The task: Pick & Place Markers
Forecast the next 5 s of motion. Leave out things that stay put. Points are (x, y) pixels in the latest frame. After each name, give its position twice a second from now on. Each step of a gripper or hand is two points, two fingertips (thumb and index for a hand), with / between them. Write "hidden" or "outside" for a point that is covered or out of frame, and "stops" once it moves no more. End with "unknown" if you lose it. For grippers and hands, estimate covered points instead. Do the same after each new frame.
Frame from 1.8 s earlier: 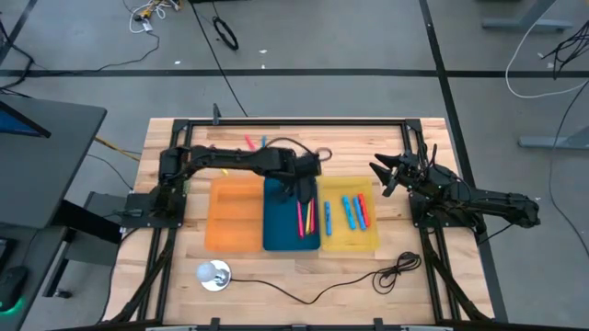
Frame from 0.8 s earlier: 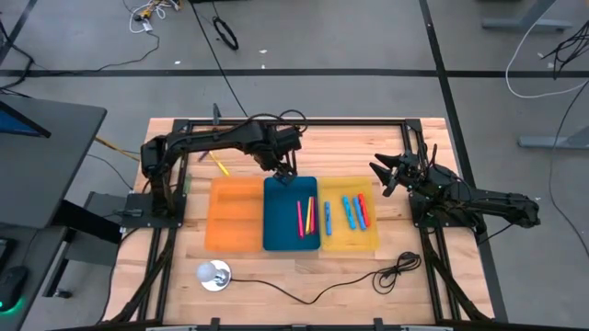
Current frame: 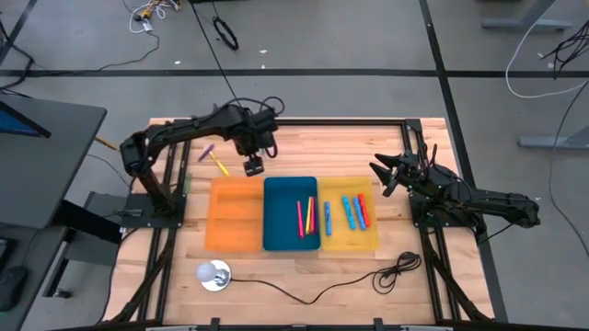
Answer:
robot's left gripper: (252, 150)/(256, 165) (227, 152)/(231, 167) (222, 148)/(222, 163) (224, 149)/(223, 163) (216, 152)/(211, 166) (224, 155)/(216, 168) (224, 158)/(214, 169) (220, 163)/(217, 167) (219, 165)/(217, 166) (223, 155)/(222, 156) (229, 143)/(228, 144)

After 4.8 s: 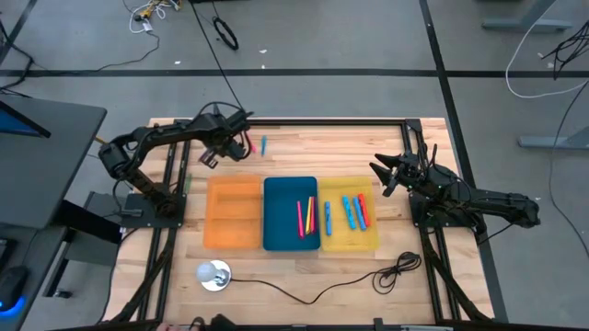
robot's left gripper: (226, 147)/(225, 148) (230, 144)/(229, 146) (244, 151)/(243, 152) (266, 160)/(264, 161) (285, 174)/(283, 174) (290, 187)/(288, 187) (288, 208)/(287, 208) (287, 213)/(285, 213) (289, 216)/(284, 218) (296, 206)/(285, 213) (290, 171)/(289, 186)

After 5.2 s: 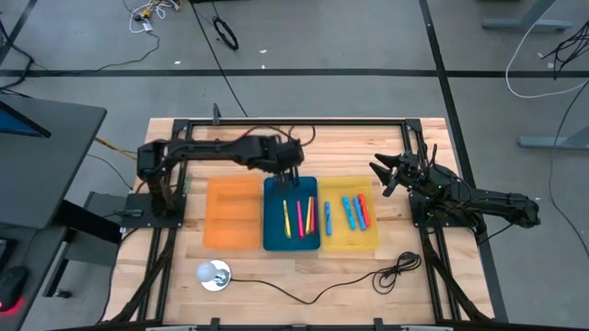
robot's left gripper: (284, 159)/(288, 173) (269, 140)/(280, 148) (252, 133)/(266, 135) (250, 130)/(264, 130) (252, 138)/(266, 139) (257, 149)/(270, 150) (257, 149)/(270, 150) (263, 150)/(272, 151) (267, 150)/(269, 150) (267, 148)/(268, 149) (264, 145)/(266, 145)

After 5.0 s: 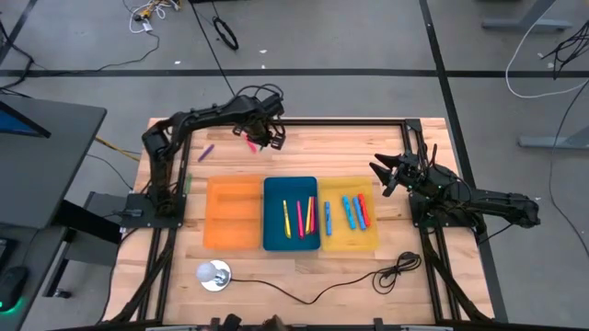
short blue marker: (263, 142) hidden hidden hidden hidden hidden hidden hidden hidden (254, 218) (254, 218)
robot's left gripper: (264, 145)/(266, 145) (266, 156)/(268, 157) (271, 180)/(271, 181) (267, 208)/(266, 210) (255, 217)/(253, 218) (249, 215)/(247, 215) (251, 212)/(249, 212) (253, 214)/(250, 214) (257, 212)/(247, 214) (255, 189)/(246, 199) (254, 183)/(253, 196)

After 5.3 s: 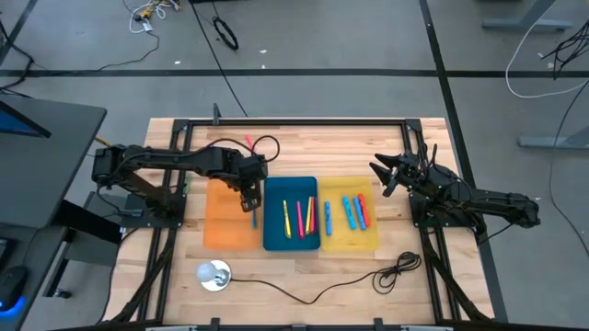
human hand: outside outside outside (186, 329)/(179, 327) (187, 329)/(187, 314) (191, 328)/(195, 306) (195, 327)/(200, 305) (195, 327)/(201, 306) (190, 329)/(192, 314) (185, 329)/(182, 322) outside
robot's left gripper: (252, 183)/(256, 195) (250, 169)/(261, 174) (243, 148)/(255, 148) (248, 140)/(259, 137) (245, 143)/(256, 138) (246, 144)/(256, 139) (249, 144)/(259, 140) (255, 141)/(256, 141) (254, 144)/(255, 143) (250, 136)/(252, 136) (246, 138)/(248, 138)

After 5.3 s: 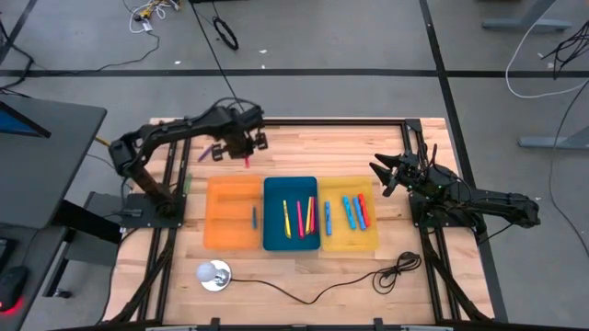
short pink marker: (246, 158) (242, 180) (242, 196) (241, 207) (241, 211) (244, 214) stops
robot's left gripper: (245, 156)/(248, 156) (240, 179)/(243, 179) (242, 197)/(244, 196) (241, 207)/(243, 207) (240, 211)/(242, 211) (245, 214)/(247, 214) (241, 215)/(251, 215) (239, 212)/(253, 214) (242, 197)/(253, 203) (242, 161)/(252, 168) (227, 144)/(238, 149)

